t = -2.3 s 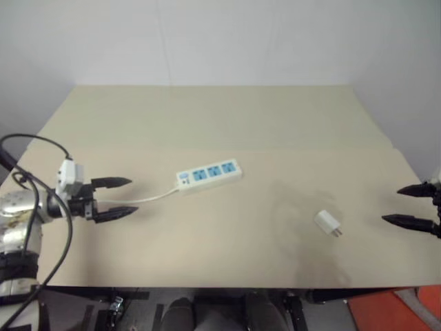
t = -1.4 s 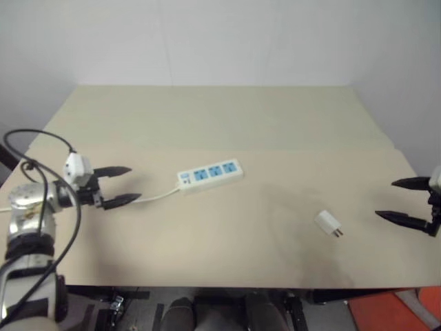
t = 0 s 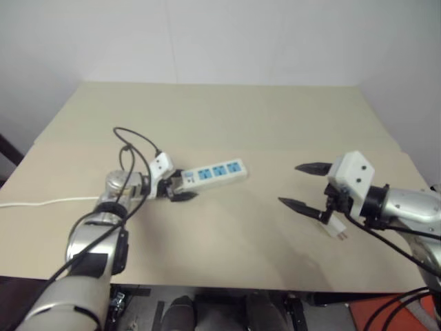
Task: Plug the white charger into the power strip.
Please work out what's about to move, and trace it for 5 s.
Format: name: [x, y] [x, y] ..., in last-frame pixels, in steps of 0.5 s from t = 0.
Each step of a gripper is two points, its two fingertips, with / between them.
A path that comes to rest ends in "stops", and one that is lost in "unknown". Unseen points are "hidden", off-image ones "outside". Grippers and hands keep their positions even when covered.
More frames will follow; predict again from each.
white power strip: [214, 175] [224, 190] [231, 201] [231, 203] [229, 203] [227, 204] [231, 205] stops
white charger: [333, 226] [333, 226] [333, 226] [333, 226] [333, 226] [333, 226] [334, 226] [334, 225] [327, 216] [320, 206] [276, 182]
left gripper: [189, 172]/[198, 194] [200, 183]/[207, 206] [208, 190]/[212, 216] [211, 191]/[214, 219] [209, 192]/[212, 218] [208, 192]/[210, 216] [211, 193]/[213, 217] stops
right gripper: [294, 168]/[278, 198] [290, 174]/[274, 204] [286, 179]/[271, 209] [289, 178]/[274, 207] [290, 177]/[275, 206] [300, 178]/[287, 206] [320, 195]/[304, 217] [331, 206]/[315, 222] [324, 200]/[310, 215] [317, 194]/[306, 209] [271, 172]/[266, 185]

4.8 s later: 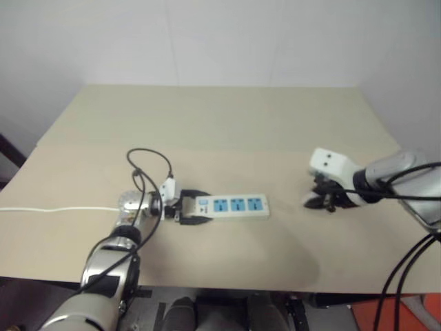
white charger: [316, 201] [246, 173] [230, 181] [224, 190] [218, 192] [217, 192] [221, 192] [216, 194] [214, 194] stops
right gripper: [313, 191]/[303, 205] [242, 163]/[238, 175] [227, 169]/[224, 179] [220, 180]/[217, 189] [214, 181]/[212, 190] [213, 181]/[211, 191] [217, 181]/[214, 190] [212, 184]/[209, 194] [210, 184]/[208, 194] stops

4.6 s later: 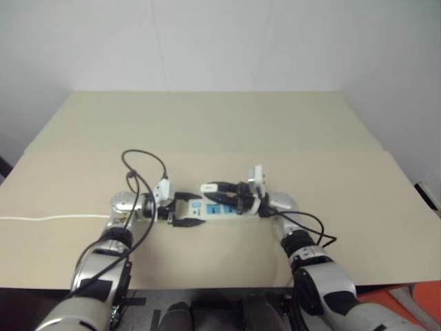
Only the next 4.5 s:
left gripper: [203, 197]/[207, 221] [204, 197]/[208, 221] [205, 197]/[209, 221] [207, 197]/[211, 221] [207, 197]/[211, 220] [207, 197]/[210, 220] [200, 196]/[202, 221] [180, 196]/[180, 224] [161, 195]/[158, 227] [153, 196]/[149, 230]
right gripper: [207, 183]/[204, 194] [208, 184]/[205, 195] [209, 185]/[206, 197] [213, 187]/[211, 199] [216, 187]/[213, 200] [217, 186]/[213, 201] [234, 181]/[232, 202] [265, 177]/[264, 201] [296, 173]/[297, 201] [308, 173]/[309, 203]

